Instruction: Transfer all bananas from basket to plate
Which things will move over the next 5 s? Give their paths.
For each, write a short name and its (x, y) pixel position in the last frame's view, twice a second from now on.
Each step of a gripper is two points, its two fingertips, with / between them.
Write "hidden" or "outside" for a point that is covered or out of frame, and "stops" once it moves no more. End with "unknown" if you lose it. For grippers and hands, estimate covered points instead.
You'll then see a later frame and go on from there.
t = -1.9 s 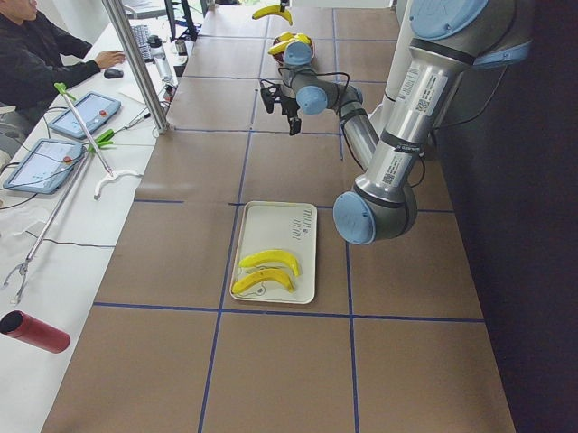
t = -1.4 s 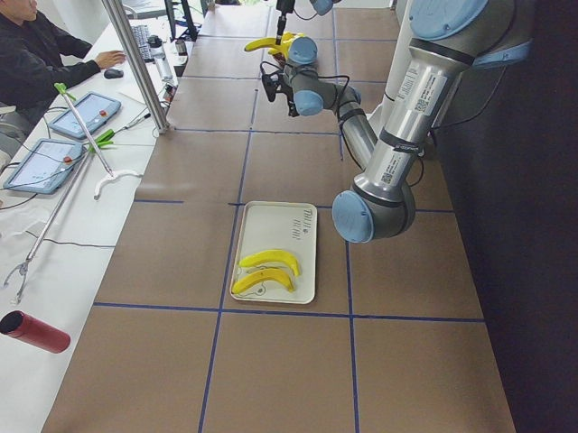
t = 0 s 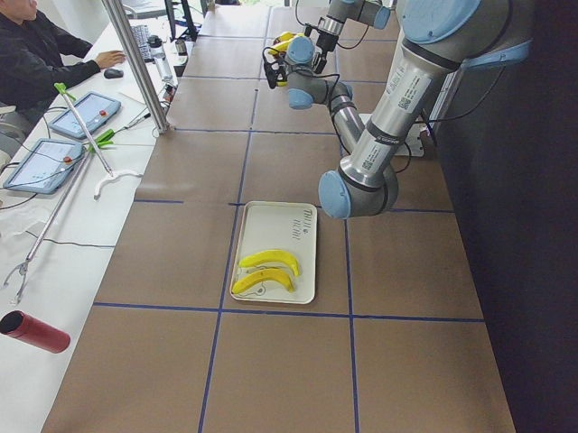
yellow banana: (297, 83) (298, 82) (297, 83) (296, 85) (290, 105) (275, 154) (264, 198) (270, 221) (271, 231) (271, 237) (271, 237)
robot's left gripper: (291, 95)/(284, 73) (294, 91)/(288, 71) (292, 88)/(289, 76) (291, 87)/(289, 79) (280, 101)/(278, 94) (261, 152)/(260, 146) (253, 204)/(253, 197) (259, 224)/(259, 217) (260, 234)/(260, 224) (262, 216)/(261, 196) (269, 162)/(265, 143)
robot's right gripper: (313, 83)/(312, 80) (314, 82)/(312, 80) (314, 81)/(313, 79) (316, 81)/(313, 77) (319, 72)/(315, 68) (321, 66)/(317, 62) (320, 64)/(316, 60) (311, 54)/(308, 49) (304, 49)/(302, 43) (303, 48)/(301, 41) (305, 44)/(302, 36)

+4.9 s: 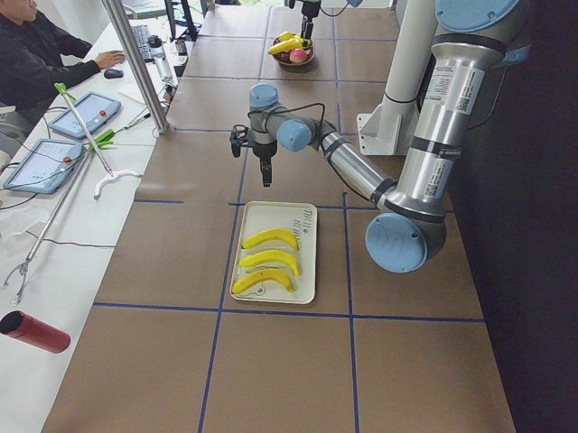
yellow banana: (285, 46) (285, 46) (285, 46) (285, 46) (285, 46) (286, 44) (288, 42) (285, 41) (280, 42) (275, 43) (285, 59)
robot's left gripper: (267, 175)/(264, 156) (274, 148)/(269, 130) (275, 146)/(269, 128) (275, 145)/(270, 127) (276, 145)/(270, 127) (276, 145)/(270, 127) (276, 146)/(270, 127) (278, 148)/(272, 130) (279, 142)/(274, 124) (280, 123)/(274, 103) (280, 107)/(274, 84)
robot's right gripper: (305, 46)/(302, 38) (298, 41)/(294, 32) (293, 43)/(290, 34) (293, 47)/(289, 37) (293, 47)/(290, 40) (293, 48)/(291, 42) (293, 46)/(292, 42) (296, 28)/(294, 25) (287, 27)/(286, 25) (285, 53)/(285, 52) (300, 72)/(299, 71)

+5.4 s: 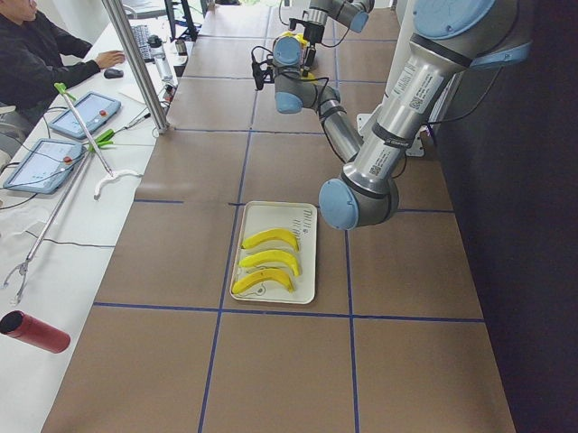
yellow banana: (297, 76) (296, 77) (295, 78) (294, 80) (294, 83) (278, 110) (269, 144) (267, 173) (272, 191) (276, 209) (277, 213)
robot's left gripper: (283, 94)/(278, 71) (286, 88)/(282, 66) (292, 88)/(288, 67) (293, 84)/(291, 75) (292, 85)/(290, 76) (270, 109)/(269, 101) (253, 151)/(251, 144) (264, 191)/(262, 184) (269, 209)/(266, 202) (269, 219)/(266, 212) (270, 216)/(265, 201)
robot's right gripper: (307, 79)/(305, 78) (309, 80)/(307, 79) (309, 80)/(308, 79) (310, 79)/(308, 78) (312, 75)/(308, 74) (314, 67)/(309, 67) (316, 61)/(311, 62) (314, 62)/(310, 62) stops

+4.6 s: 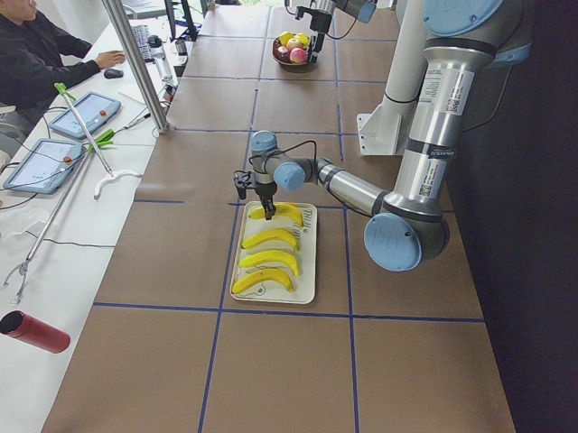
robot's left gripper: (269, 219)/(267, 212) (270, 213)/(264, 196) (259, 202)/(257, 182) (245, 220)/(246, 199) (233, 266)/(241, 240) (253, 306)/(259, 274) (268, 315)/(274, 283) (269, 319)/(275, 286) (268, 316)/(273, 283) stops
robot's right gripper: (313, 64)/(309, 64) (308, 61)/(305, 60) (294, 44)/(291, 40) (282, 18)/(277, 11) (281, 3)/outside (283, 2)/outside (286, 4)/outside (287, 2)/outside (291, 1)/outside stops

